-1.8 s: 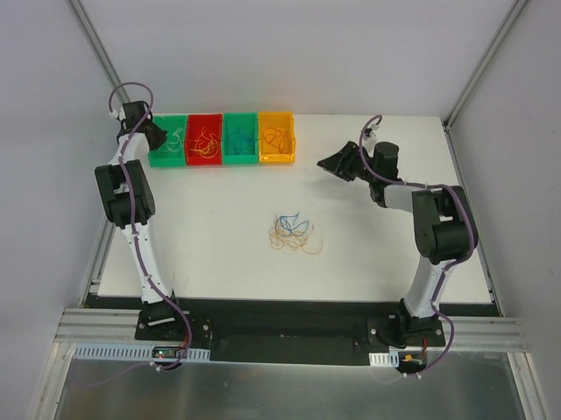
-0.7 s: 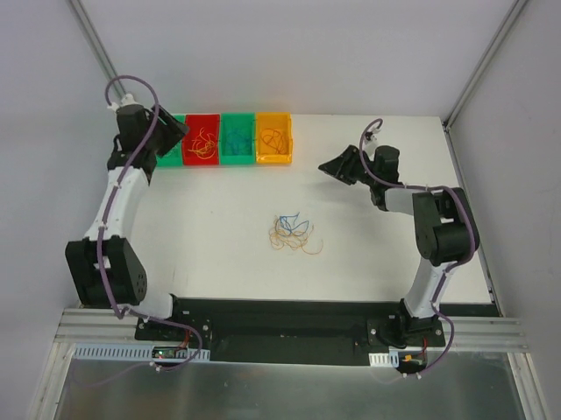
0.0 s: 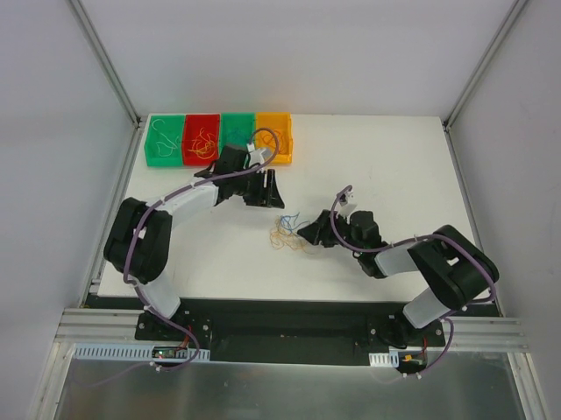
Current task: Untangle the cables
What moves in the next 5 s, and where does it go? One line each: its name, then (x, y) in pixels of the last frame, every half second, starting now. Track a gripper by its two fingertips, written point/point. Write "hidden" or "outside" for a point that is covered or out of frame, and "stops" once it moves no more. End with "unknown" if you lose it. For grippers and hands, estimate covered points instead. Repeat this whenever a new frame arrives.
blue cable: (293, 224) (292, 224) (276, 206) (230, 174) (210, 168) (221, 158) (237, 123) (238, 140) stops
yellow cable: (289, 236) (289, 237) (288, 237) (298, 231) (309, 224) (310, 223) (311, 222) (309, 222) (293, 233) (265, 255) (263, 260)
orange cable: (294, 238) (293, 238) (291, 238) (302, 233) (313, 228) (314, 228) (315, 228) (314, 229) (299, 237) (271, 253) (271, 256)
robot's left gripper: (274, 205)/(285, 205) (285, 218)/(288, 218) (279, 208)/(279, 208) (200, 149)/(201, 149) (210, 169)/(211, 170) (215, 141)/(216, 140) (233, 111)/(234, 110) (228, 133)/(235, 129) (221, 166)/(231, 160) (240, 247)/(250, 243) (238, 256)/(247, 249)
robot's right gripper: (298, 231)/(308, 230) (292, 230)/(301, 230) (283, 230)/(289, 229) (309, 222)/(309, 222) (323, 217)/(324, 217) (321, 216)/(321, 216) (321, 215)/(322, 216) (318, 215)/(318, 215) (296, 220)/(297, 220) (271, 243)/(280, 239) (305, 247)/(324, 245)

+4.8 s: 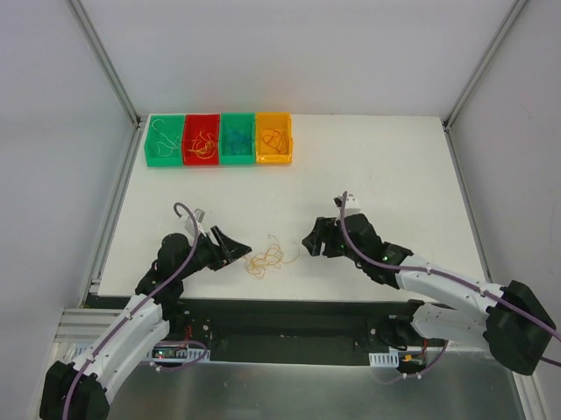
yellow cable: (263, 260) (263, 260) (261, 261) (194, 215) (212, 242) (236, 247) (243, 248) (242, 248) (242, 248) (251, 248) (276, 250)
orange cable: (271, 256) (270, 256) (269, 257) (369, 214) (346, 230) (334, 238) stops
robot's left gripper: (241, 252)/(250, 247) (237, 263)/(246, 254) (244, 254)/(246, 253) (172, 213)/(172, 213) (189, 227)/(190, 227) (219, 230)/(220, 230) (225, 231)/(226, 231) (226, 231)/(227, 230) (226, 232)/(227, 232) (226, 232)/(227, 231) (223, 252)/(224, 251)
robot's right gripper: (303, 241)/(322, 239) (296, 253)/(310, 252) (298, 247)/(298, 247) (394, 214)/(394, 214) (384, 213)/(386, 214) (304, 243)/(320, 238) (261, 254)/(274, 251) (259, 250)/(264, 249) (263, 248)/(267, 248) (261, 250)/(261, 250) (341, 224)/(341, 224)

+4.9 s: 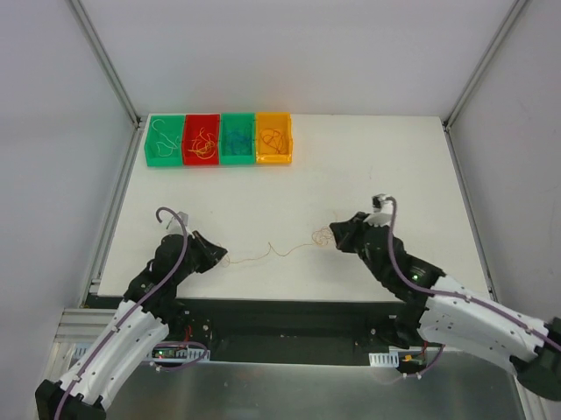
yellow cable: (273, 250) (293, 246) (381, 202) (294, 210) (271, 221) (258, 251) (260, 262) (263, 266) (264, 266) (262, 252) (225, 179)
robot's left gripper: (224, 250)/(225, 249) (218, 258)/(220, 257) (213, 256)/(222, 251) (210, 234)/(229, 229) (180, 222)/(205, 217) (200, 240)/(225, 233) (231, 256)/(251, 254) (246, 250)/(271, 260) (261, 260)/(282, 276) (270, 267)/(270, 268) (237, 176)/(237, 176)
robot's right gripper: (332, 225)/(332, 225) (372, 218)/(372, 218) (376, 197)/(376, 197) (331, 168)/(331, 168) (269, 188)/(269, 188) (261, 226)/(261, 226) (276, 234)/(290, 233) (316, 199)/(332, 200) (322, 210)/(338, 211) (327, 202)/(342, 205) (324, 132)/(339, 138)

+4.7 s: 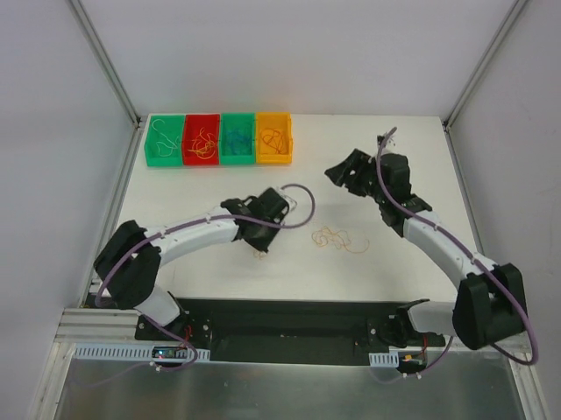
yellow cable: (260, 245) (209, 141) stops
orange cable: (337, 239) (337, 239) (337, 239) (337, 239) (337, 239) (337, 239) (337, 239) (337, 239) (335, 239) (319, 234) (302, 234)
robot's left gripper: (263, 245)/(264, 245) (224, 133)/(224, 133) (212, 130)/(213, 130) (204, 141)/(206, 140) (196, 138)/(213, 136) (195, 131)/(218, 129) (270, 194)/(289, 199) (286, 216)/(302, 228) (285, 205)/(301, 219) (292, 205)/(303, 221) (296, 209)/(305, 230)
robot's right gripper: (327, 171)/(342, 177) (324, 140)/(340, 143) (343, 141)/(356, 145) (341, 145)/(352, 149) (340, 144)/(351, 148) (341, 150)/(353, 155) (354, 196)/(369, 204) (359, 237)/(373, 244) (364, 244)/(365, 245) (348, 209)/(348, 209) (330, 205)/(330, 205)

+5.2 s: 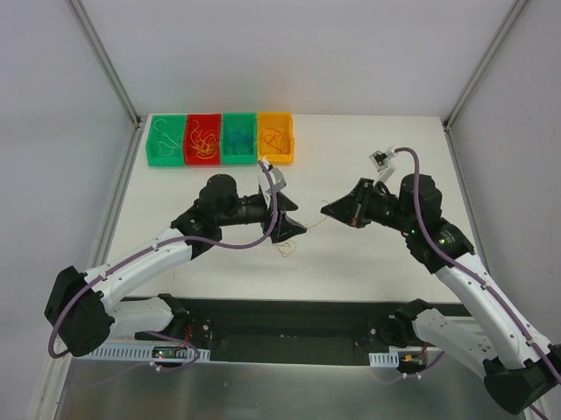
orange cable: (295, 237) (340, 143) (326, 205) (308, 238) (296, 250) (284, 257) (286, 257) (286, 257) (292, 250) (310, 213) (296, 208)
robot's left gripper: (299, 208)/(307, 228) (303, 220)/(305, 223) (283, 204)/(286, 206) (281, 194)/(291, 202) (303, 215)/(311, 228) (309, 227)/(310, 228) (309, 224)/(309, 224) (308, 223)/(309, 224) (304, 217)/(305, 217) (236, 167)/(237, 167) (181, 161)/(182, 161)
robot's right gripper: (322, 209)/(322, 209) (360, 152)/(360, 152) (374, 154)/(374, 154) (327, 214)/(327, 214) (310, 213)/(310, 213) (308, 212)/(315, 215) (306, 246)/(318, 255) (284, 248)/(292, 257) (288, 247)/(288, 247) (355, 213)/(355, 213) (399, 228)/(399, 228)

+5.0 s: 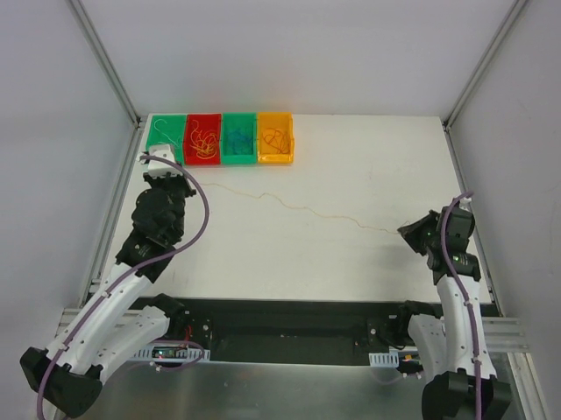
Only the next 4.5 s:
orange cable: (295, 207) (291, 246) (302, 255) (299, 259) (297, 259) (297, 259) (298, 260) (300, 264) (300, 258) (273, 252)
robot's left gripper: (177, 161)/(178, 161) (228, 163)/(229, 163) (290, 218)/(290, 218) (279, 210)/(289, 210) (250, 188)/(272, 190) (265, 206)/(288, 213) (271, 255)/(293, 247) (281, 253)/(294, 245) (282, 248)/(283, 248) (266, 226)/(267, 226)
robot's right gripper: (401, 230)/(401, 230) (362, 227)/(362, 227) (312, 226)/(312, 226) (287, 233)/(296, 234) (308, 215)/(326, 218) (330, 165)/(348, 172) (341, 168)/(359, 173) (349, 167)/(366, 172) (342, 169)/(359, 173) (289, 193)/(301, 180)

